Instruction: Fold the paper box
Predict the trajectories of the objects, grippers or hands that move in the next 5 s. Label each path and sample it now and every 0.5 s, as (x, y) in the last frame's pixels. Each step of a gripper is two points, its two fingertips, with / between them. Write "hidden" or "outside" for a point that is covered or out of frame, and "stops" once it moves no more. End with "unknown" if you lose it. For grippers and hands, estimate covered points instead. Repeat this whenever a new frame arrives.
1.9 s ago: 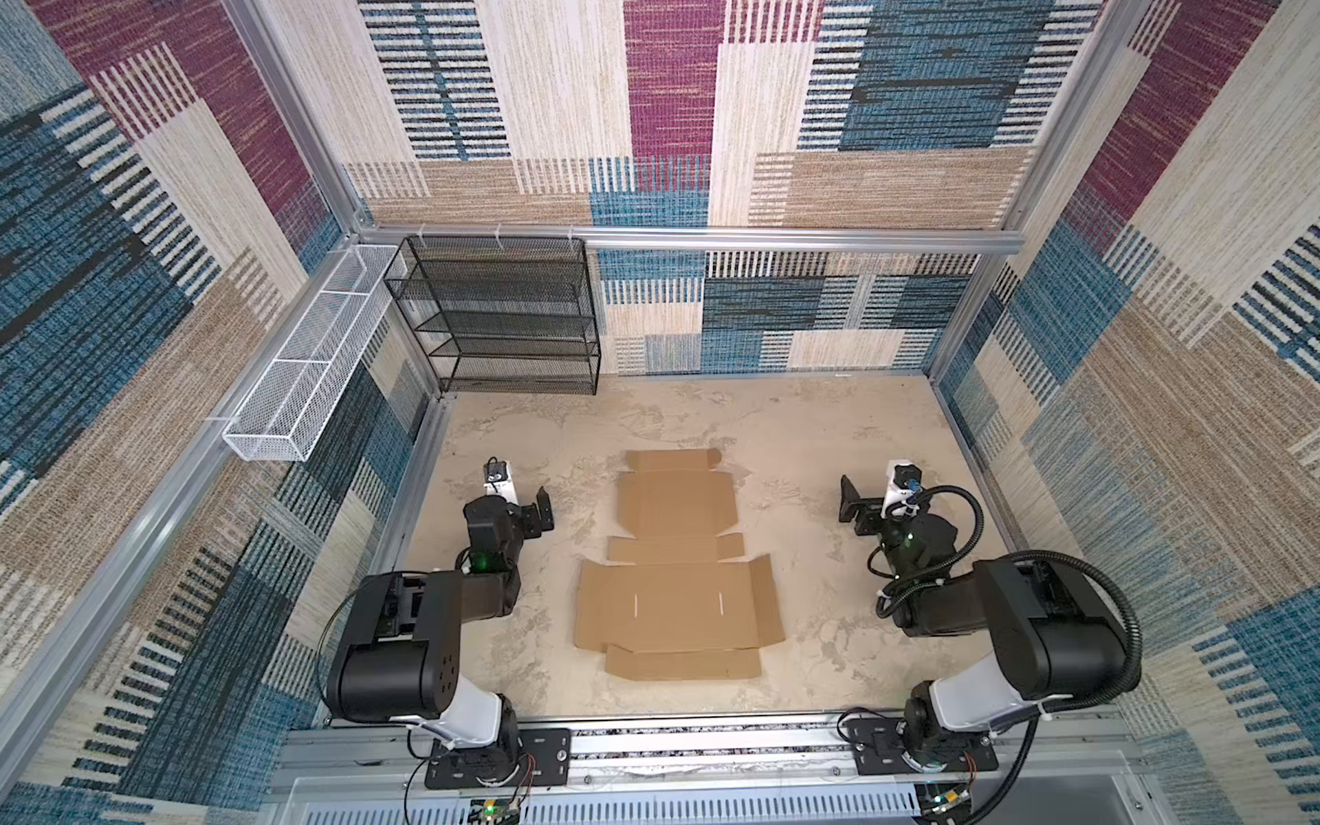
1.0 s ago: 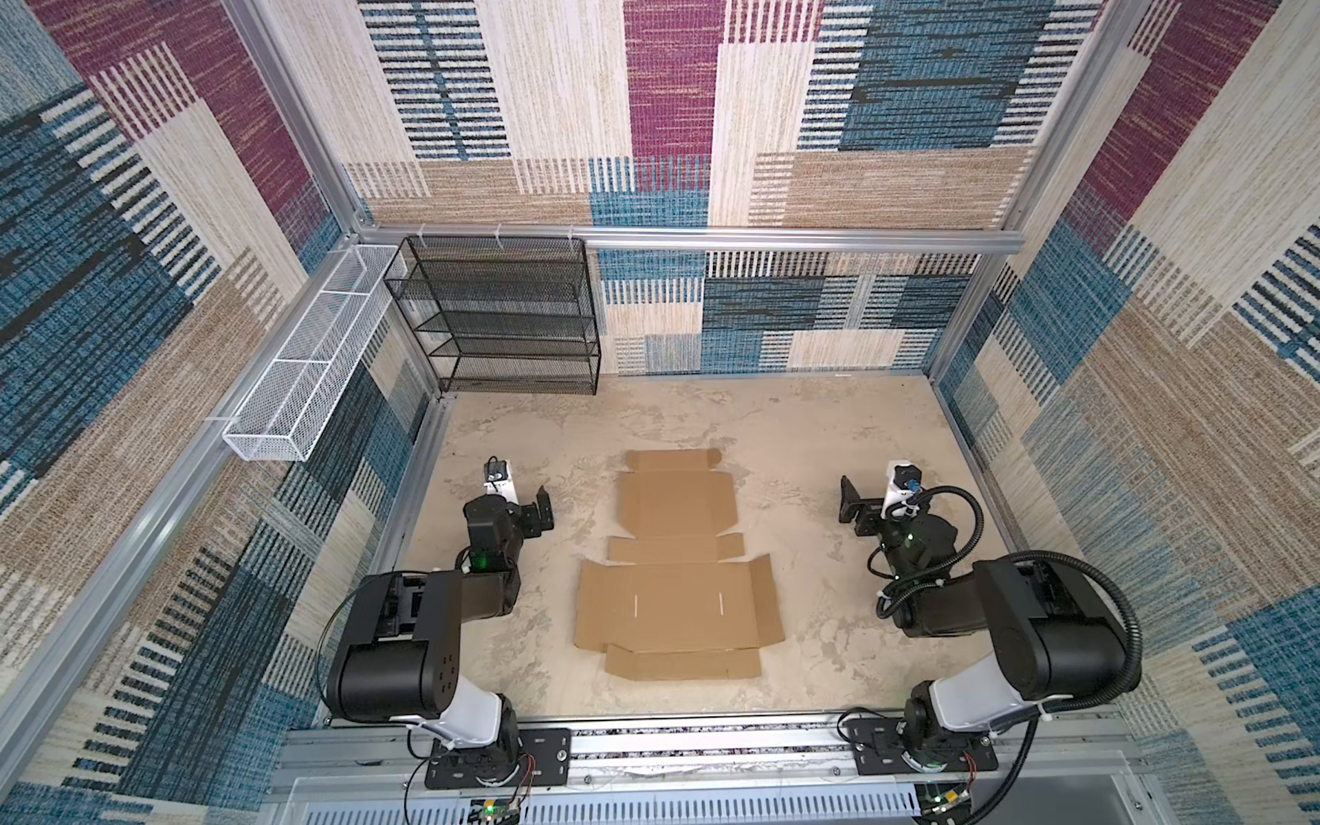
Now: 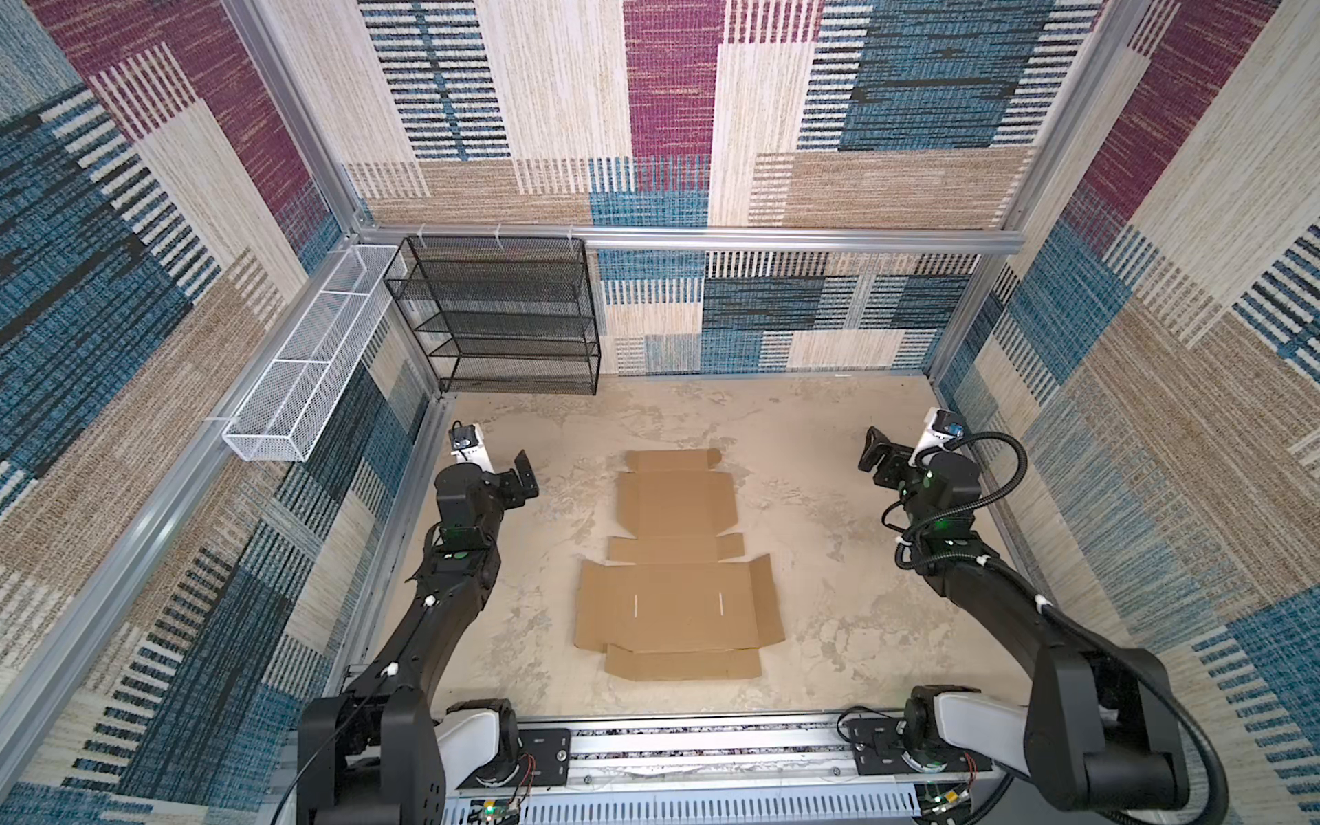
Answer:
brown cardboard box blank: (676, 571) (676, 571) (676, 571) (676, 571) (676, 571) (686, 555) (695, 539) (697, 530) (691, 530) (689, 529) (680, 523)
robot's left gripper: (468, 465)/(523, 453) (514, 467)/(565, 454) (615, 468)/(617, 468) (665, 478)/(666, 478) (666, 499)/(667, 499) (658, 498)/(659, 497) (641, 518)/(642, 518) (660, 559)/(661, 559) (633, 553)/(634, 552) (619, 587)/(620, 587) (646, 599)/(648, 598)
robot's right gripper: (871, 430)/(923, 443) (784, 489)/(829, 493) (742, 546)/(746, 546) (696, 594)/(697, 594) (691, 606)/(692, 606) (717, 577)/(718, 577) (723, 535)/(725, 535) (695, 500)/(700, 500) (727, 522)/(736, 521) (734, 521)/(740, 521) (710, 494)/(716, 494)

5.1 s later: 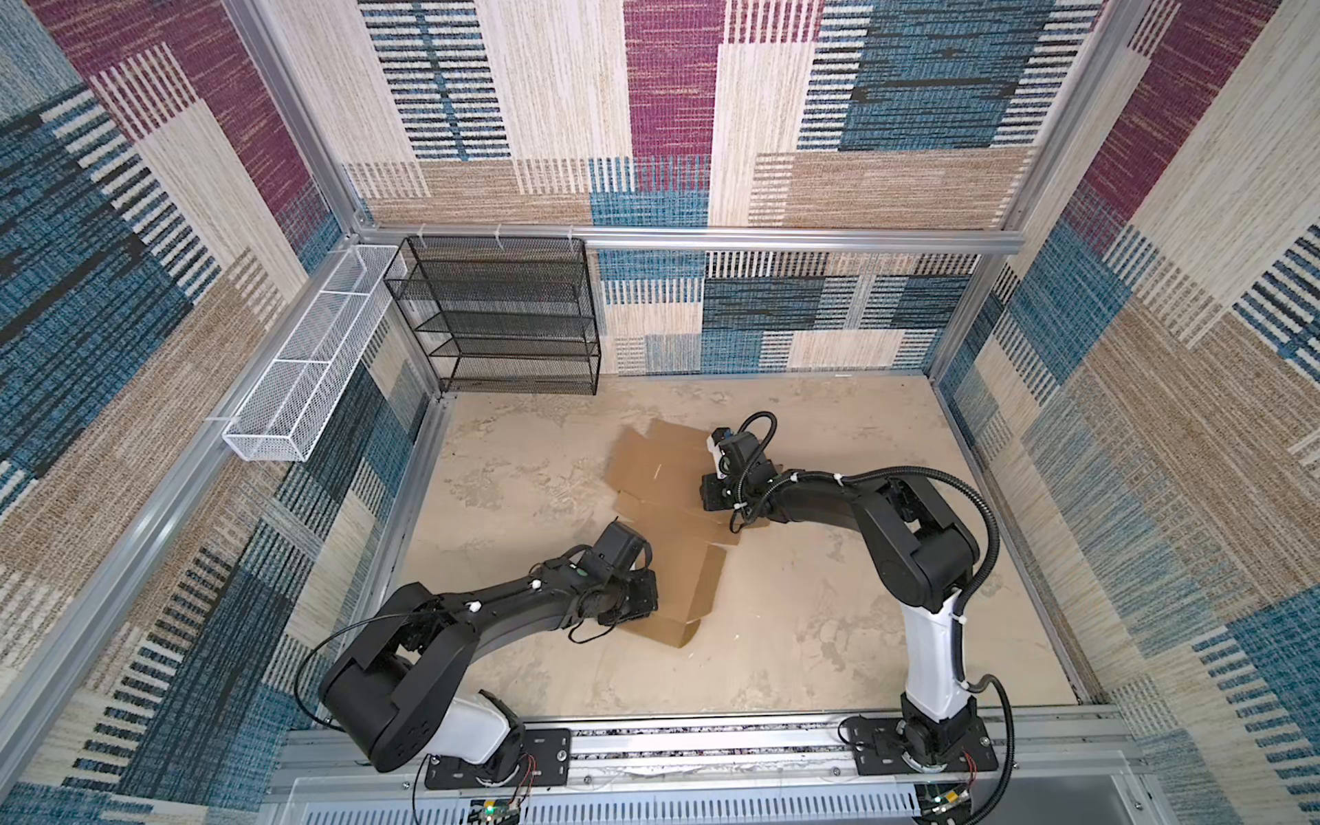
robot's left gripper: (653, 605)/(654, 605) (663, 609)/(664, 609) (626, 591)/(628, 591) (619, 605)/(620, 605) (631, 619)/(632, 618) (568, 540)/(618, 521) (569, 490)/(591, 480) (557, 497)/(598, 480) (575, 494)/(597, 485) (588, 489)/(595, 486) (593, 491)/(595, 490)
robot's right gripper: (702, 493)/(708, 492) (696, 495)/(705, 493) (689, 548)/(698, 546) (696, 574)/(704, 573) (699, 566)/(707, 565) (685, 534)/(705, 531) (684, 491)/(705, 490) (678, 487)/(699, 486) (678, 487)/(699, 487) (679, 485)/(700, 485) (673, 474)/(697, 480)

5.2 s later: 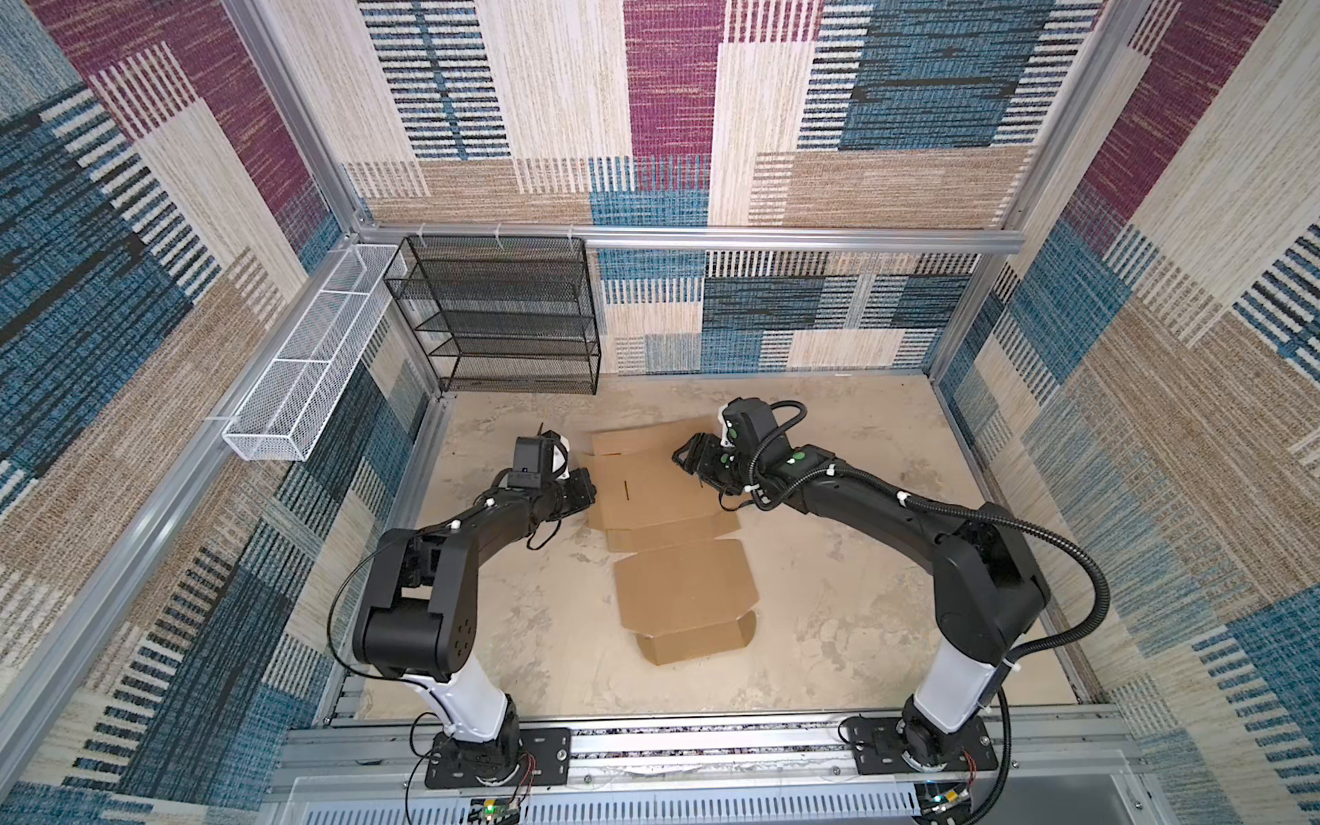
brown cardboard box blank: (672, 534) (678, 527) (684, 526) (687, 525) (689, 523) (692, 523) (695, 522) (696, 519) stops
robot's left gripper: (593, 491)/(595, 490) (598, 487)/(600, 486) (608, 490)/(610, 489) (610, 489)/(612, 489) (613, 487)/(615, 487) (613, 488)/(615, 488) (615, 488)/(616, 488) (619, 487)/(621, 487) stops
robot's right gripper: (675, 455)/(699, 470) (660, 423)/(680, 451) (656, 408)/(673, 438) (667, 408)/(681, 439) (671, 405)/(683, 433) (676, 417)/(682, 434) (676, 419)/(681, 430) stops

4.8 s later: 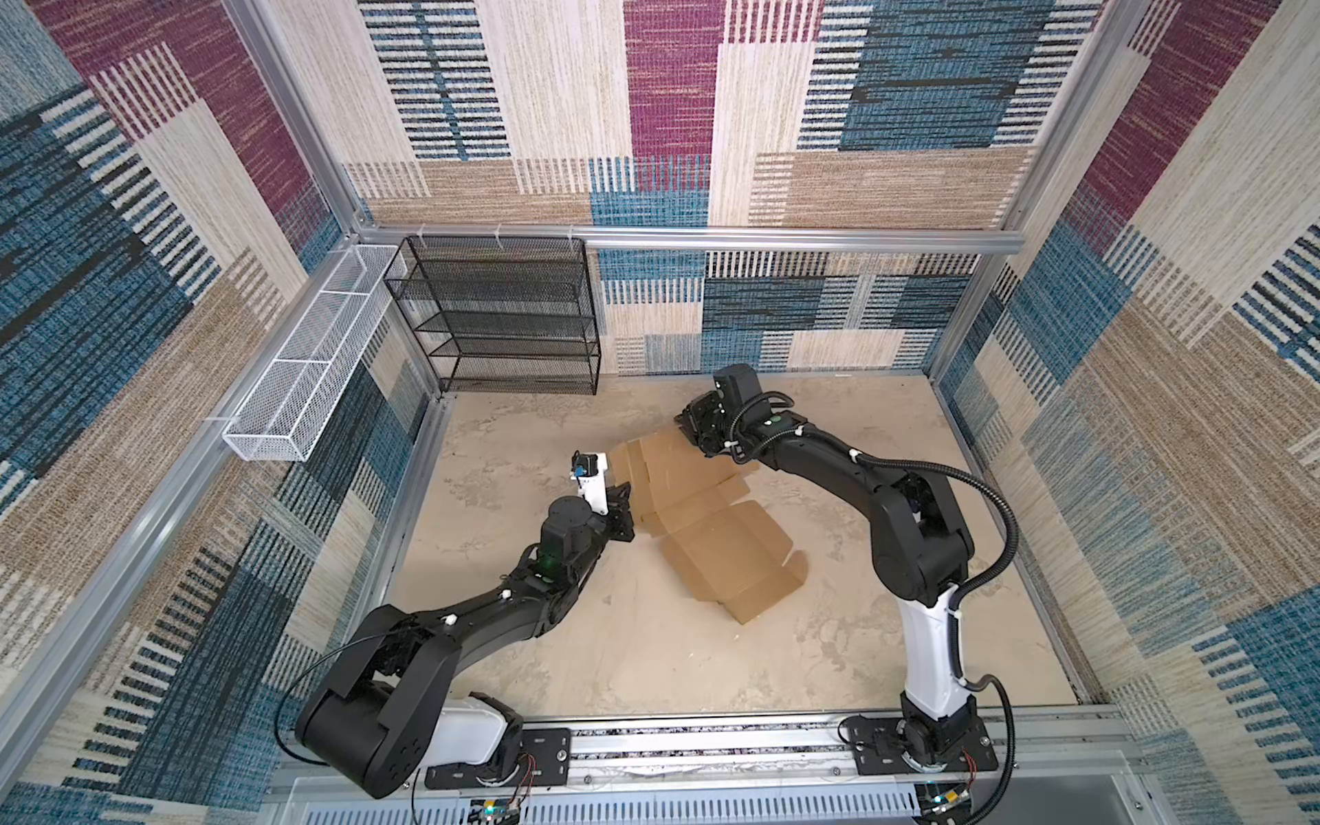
brown cardboard box blank: (703, 516) (703, 516) (711, 506) (715, 513) (713, 502) (717, 498) (717, 494) (721, 498) (717, 487) stops
robot's left gripper: (627, 485)/(629, 485) (621, 488)/(623, 488) (607, 493)/(623, 493) (607, 496)/(624, 495) (595, 491)/(615, 489) (564, 526)/(587, 521) (590, 526)/(610, 523) (605, 520)/(624, 518) (616, 524)/(636, 524) (625, 509)/(644, 509) (640, 509)/(660, 510)
robot's right gripper: (677, 417)/(679, 423) (678, 416)/(679, 420) (682, 421)/(683, 423) (681, 429)/(682, 431) (676, 433)/(676, 434) (666, 437)/(667, 438) (662, 441)/(663, 442) (663, 448)/(663, 448) (655, 435)/(656, 435) stops

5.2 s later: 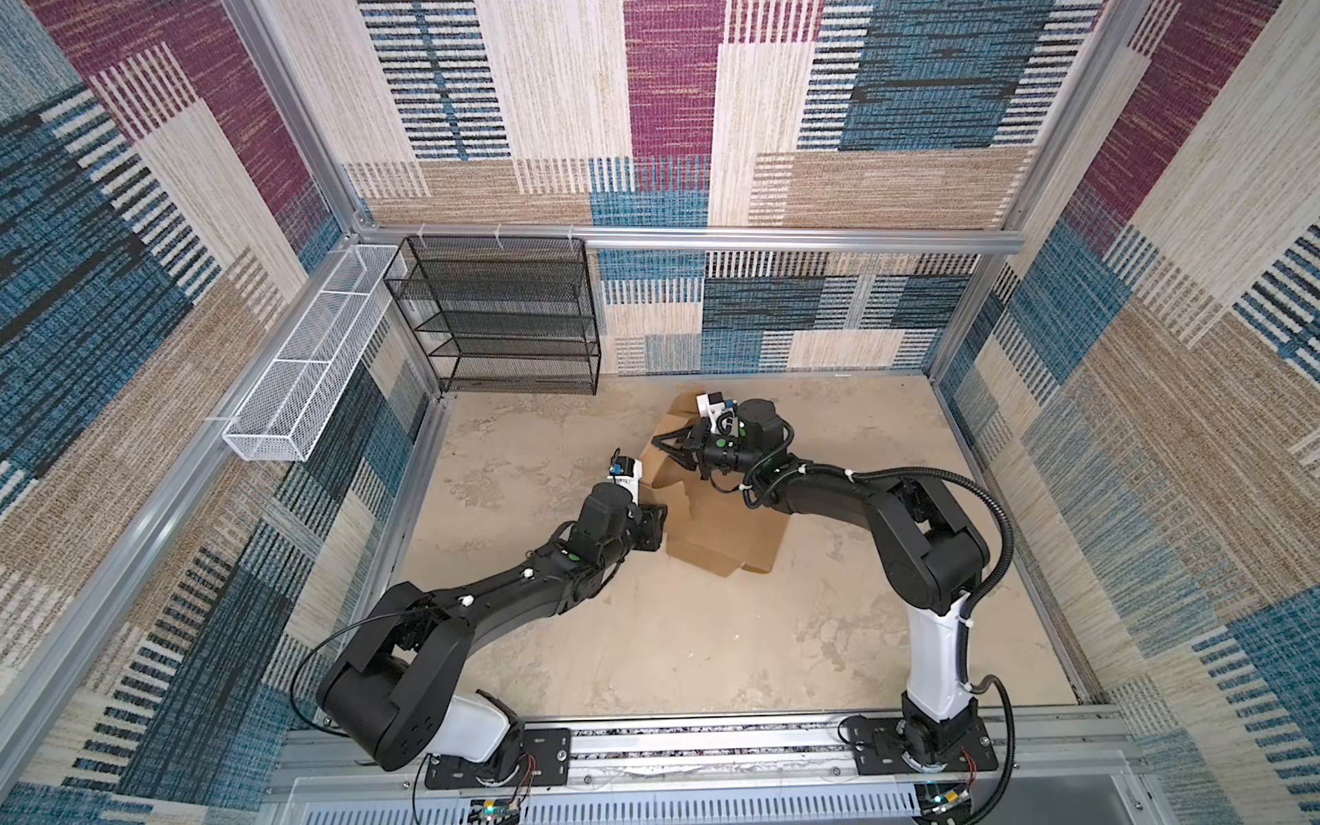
brown cardboard box blank: (718, 489) (715, 490) (712, 493) (709, 497) (702, 499) (674, 492) (652, 487) (652, 487) (652, 487) (656, 492) (665, 495)
robot's left gripper: (646, 507)/(665, 508) (646, 500)/(667, 501) (644, 494)/(664, 495) (634, 500)/(654, 500) (623, 507)/(645, 506) (617, 507)/(640, 505) (588, 493)/(613, 487) (531, 522)/(564, 494) (551, 501)/(569, 481) (567, 504)/(568, 503) (586, 502)/(587, 501)

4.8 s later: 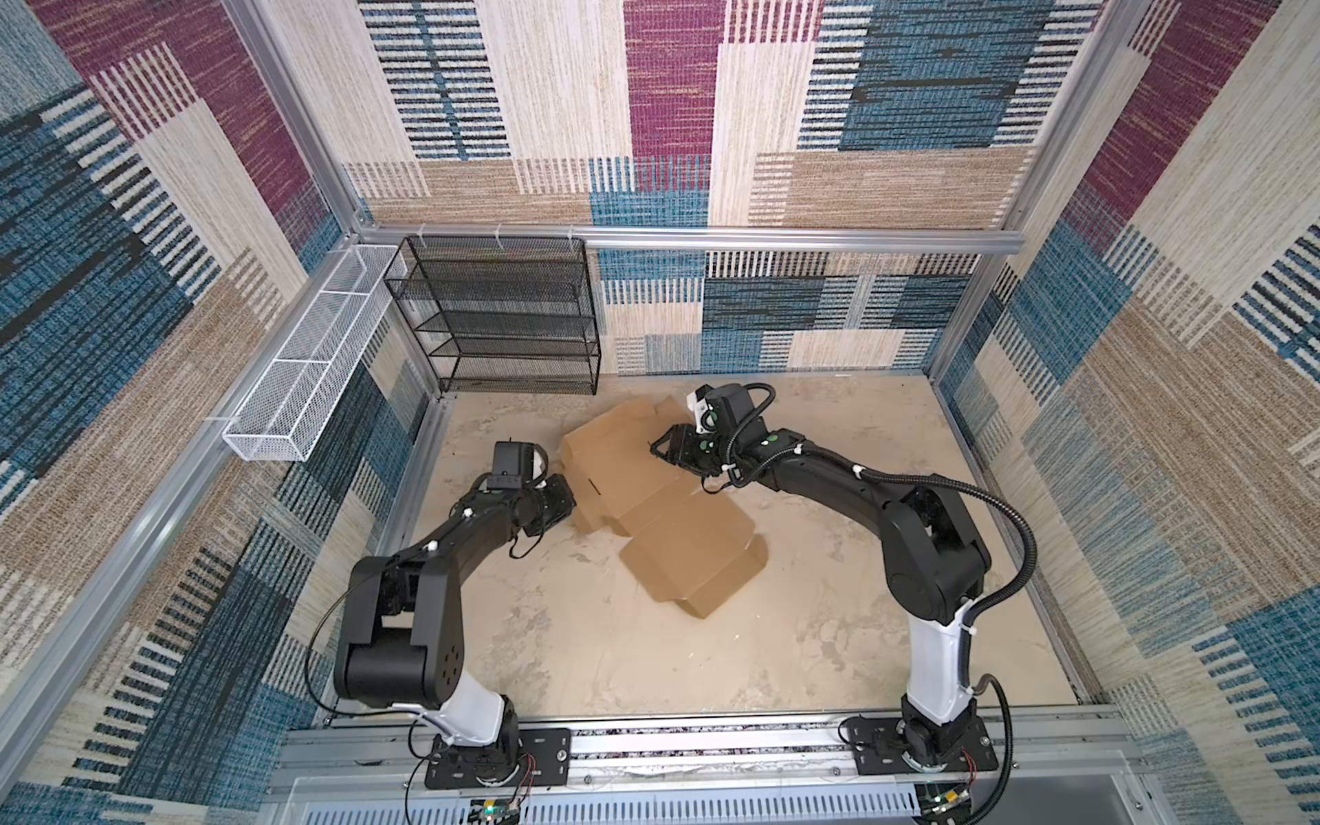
brown cardboard box blank: (662, 501) (670, 487) (683, 483) (689, 482) (689, 476) stops
robot's left gripper: (572, 503)/(573, 502) (590, 495)/(591, 495) (605, 490)/(607, 490) (611, 493)/(613, 493) (610, 494)/(612, 494) (606, 496)/(614, 496) (565, 510)/(595, 508) (575, 529)/(602, 527) (611, 530)/(636, 531) (630, 519)/(655, 521) (642, 517)/(666, 519)
robot's right gripper: (651, 448)/(670, 456) (642, 413)/(661, 437) (638, 394)/(655, 419) (644, 389)/(657, 409) (646, 399)/(650, 405) (647, 410)/(648, 411) (646, 408)/(647, 409) (642, 422)/(642, 423) (641, 435)/(642, 435) stops

